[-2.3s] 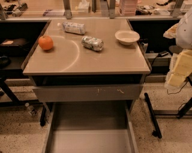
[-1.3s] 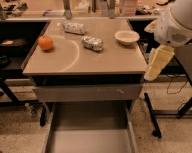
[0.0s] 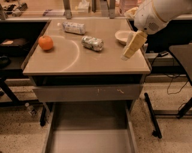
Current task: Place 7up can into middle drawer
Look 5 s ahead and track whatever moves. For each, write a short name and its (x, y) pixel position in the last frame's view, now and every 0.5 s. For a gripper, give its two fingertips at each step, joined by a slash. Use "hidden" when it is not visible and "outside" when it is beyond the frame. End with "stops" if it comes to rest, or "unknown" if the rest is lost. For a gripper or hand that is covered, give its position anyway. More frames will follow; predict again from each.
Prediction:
robot gripper with yellow fingers: (123, 59)/(125, 14) (115, 59)/(123, 20) (107, 58)/(121, 26) (100, 57)/(118, 29) (96, 53)/(113, 26) (92, 50)/(107, 23) (90, 47)/(103, 23) (87, 48)/(101, 25) (88, 51)/(101, 29) (88, 51)/(99, 31) (88, 49)/(94, 38)

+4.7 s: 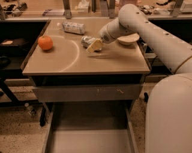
silver and green 7up can: (92, 44) (92, 44) (92, 44) (92, 44) (91, 45) (94, 46) (101, 52) (109, 68) (115, 86) (118, 98) (113, 102)
robot gripper with yellow fingers: (88, 51)/(98, 32) (89, 48)/(94, 38) (89, 47)/(93, 39) (89, 47)/(93, 39) (89, 48)/(92, 39) (92, 50)/(96, 40) (99, 58)/(104, 45) (107, 75)/(112, 60) (113, 94)/(118, 79) (116, 107)/(121, 91) (111, 111)/(116, 95)

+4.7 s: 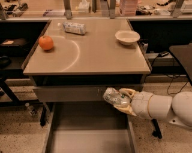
silver and green 7up can: (117, 98) (111, 105) (106, 112) (104, 117) (102, 118) (101, 119) (99, 121) (97, 124) (96, 125) (96, 125) (95, 126)
robot gripper with yellow fingers: (114, 106)/(119, 90) (109, 113)/(114, 97) (105, 120)/(109, 105) (103, 124)/(107, 111) (102, 125)/(106, 112) (100, 125)/(104, 114) (99, 127)/(102, 115) (97, 129)/(100, 118) (96, 130)/(99, 118) (96, 130)/(98, 119) (95, 132)/(98, 120)

